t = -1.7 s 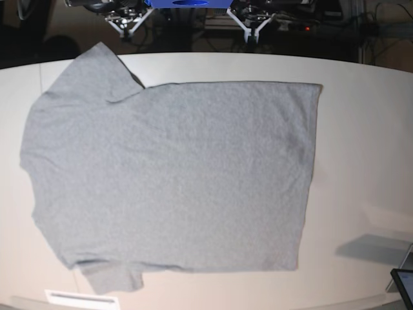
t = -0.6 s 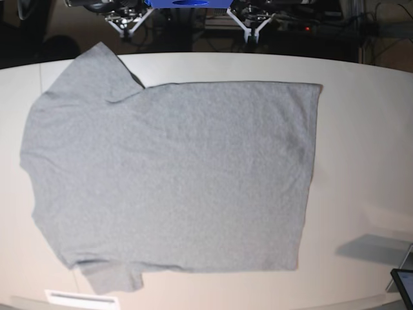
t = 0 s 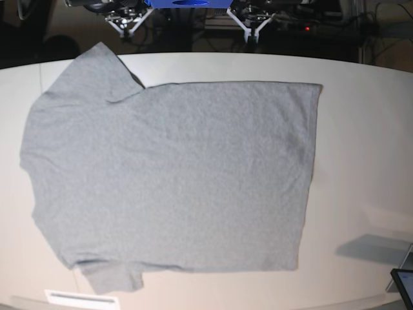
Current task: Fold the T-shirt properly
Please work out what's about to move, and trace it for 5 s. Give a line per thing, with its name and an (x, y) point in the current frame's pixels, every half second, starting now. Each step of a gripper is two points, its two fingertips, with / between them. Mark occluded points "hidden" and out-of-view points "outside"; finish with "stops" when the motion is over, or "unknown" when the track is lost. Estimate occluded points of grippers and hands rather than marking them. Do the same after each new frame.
robot's left gripper: (242, 13)/(242, 13) (242, 13)/(242, 13) (242, 13)/(242, 13) (242, 13)/(242, 13) (242, 13)/(242, 13) (242, 12)/(242, 12) (243, 23)/(243, 23) (243, 29)/(243, 29) (240, 13)/(230, 12) (242, 18)/(232, 18) (242, 17)/(232, 17)
robot's right gripper: (134, 14)/(133, 14) (134, 14)/(133, 14) (134, 14)/(133, 14) (134, 14)/(133, 14) (134, 14)/(133, 14) (133, 12)/(132, 12) (132, 31)/(132, 31) (130, 35)/(129, 35) (134, 12)/(134, 12) (140, 13)/(140, 13) (140, 13)/(139, 13)

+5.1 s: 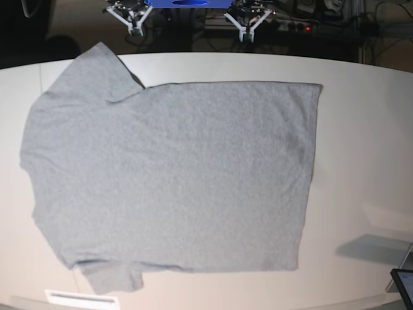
robot's left gripper: (242, 17)/(232, 17) (242, 17)/(232, 17) (243, 5)/(232, 5) outside (273, 6)/(262, 4) (280, 14)/(268, 12) (293, 32)/(279, 30) (328, 51)/(313, 50) (352, 92)/(339, 92) (335, 82)/(323, 82) (332, 76)/(320, 76)
robot's right gripper: (140, 13)/(139, 13) (140, 18)/(140, 18) (140, 2)/(139, 2) outside (111, 11)/(110, 11) (95, 20)/(94, 20) (48, 40)/(48, 40) (41, 68)/(41, 68) (39, 110)/(36, 109) (11, 101)/(7, 94) (22, 98)/(16, 87)

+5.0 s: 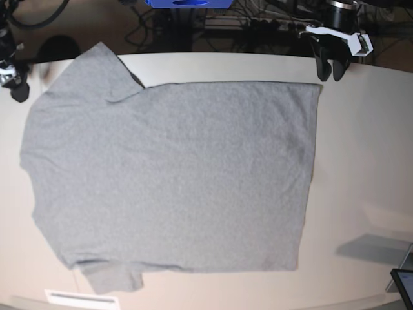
robot's left gripper: (332, 76)/(320, 76) (332, 78)/(320, 78) (332, 77)/(320, 77) (332, 77)/(320, 77) (332, 77)/(320, 77) (322, 75)/(308, 78) (327, 70)/(315, 75) (321, 85)/(309, 91) (314, 97)/(305, 104) (299, 102)/(290, 108) (295, 104)/(295, 105)
robot's right gripper: (22, 98)/(16, 87) (33, 101)/(30, 88) (35, 105)/(32, 93) (40, 117)/(37, 105) (50, 115)/(50, 113) stops

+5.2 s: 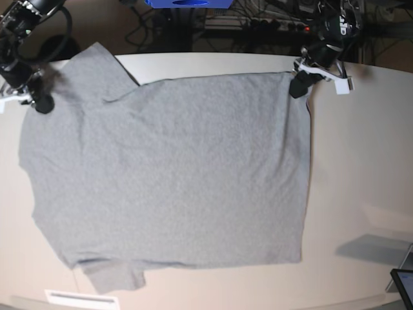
grey T-shirt: (164, 169) (163, 172) (167, 192) (169, 202) (170, 206) (171, 210) (172, 214) (173, 214) stops
robot's left gripper: (290, 95)/(290, 95) (303, 119)/(302, 119) (313, 140)/(312, 140) (328, 155)/(328, 156) (303, 158)/(303, 159) (304, 165)/(303, 165) (311, 166)/(310, 167) (311, 172)/(311, 172) (314, 173)/(314, 173) (318, 172)/(318, 172) (333, 166)/(322, 178)
robot's right gripper: (47, 112)/(47, 111) (36, 129)/(36, 129) (36, 161)/(36, 160) (42, 184)/(41, 183) (41, 198)/(41, 197) (55, 209)/(55, 208) (45, 210)/(44, 209) (56, 224)/(56, 224) (59, 223)/(58, 222) (58, 223)/(57, 223) (58, 225)/(51, 217)

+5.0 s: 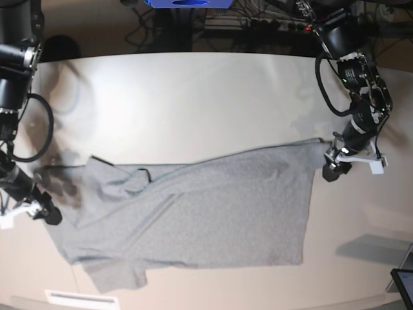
grey T-shirt: (176, 214) (176, 214) (176, 214) (176, 214) (175, 214) (174, 212) (171, 197) (169, 186) (168, 182) stops
robot's left gripper: (336, 167)/(325, 179) (340, 155)/(324, 163) (318, 167)/(294, 167) (316, 163)/(293, 164) (314, 167)/(292, 168) (310, 149)/(288, 147) (307, 135)/(285, 130) (312, 123)/(291, 116) (319, 131)/(296, 123) (298, 122)/(275, 116) (327, 95)/(312, 102)
robot's right gripper: (57, 224)/(50, 216) (60, 206)/(50, 201) (86, 198)/(71, 199) (83, 201)/(69, 202) (81, 192)/(67, 192) (79, 179)/(65, 179) (69, 160)/(56, 161) (65, 150)/(51, 151) (62, 153)/(48, 154) (47, 179)/(31, 179) (50, 166)/(35, 166)

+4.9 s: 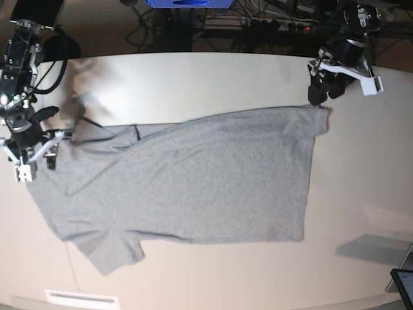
robot's left gripper: (325, 95)/(309, 100) (321, 97)/(308, 106) (320, 103)/(308, 111) (318, 109)/(312, 113) (327, 102)/(321, 107) (324, 106)/(315, 115) (319, 109)/(310, 117) (319, 111)/(310, 120) (317, 114)/(313, 118) (312, 116)/(312, 117) (318, 127)/(318, 128)
robot's right gripper: (50, 167)/(35, 167) (51, 163)/(36, 163) (51, 159)/(36, 160) (51, 159)/(36, 160) (52, 157)/(37, 158) (52, 158)/(37, 158) (52, 158)/(36, 158) (51, 158)/(36, 159) (51, 159)/(36, 159) (52, 154)/(38, 154) (52, 155)/(37, 155)

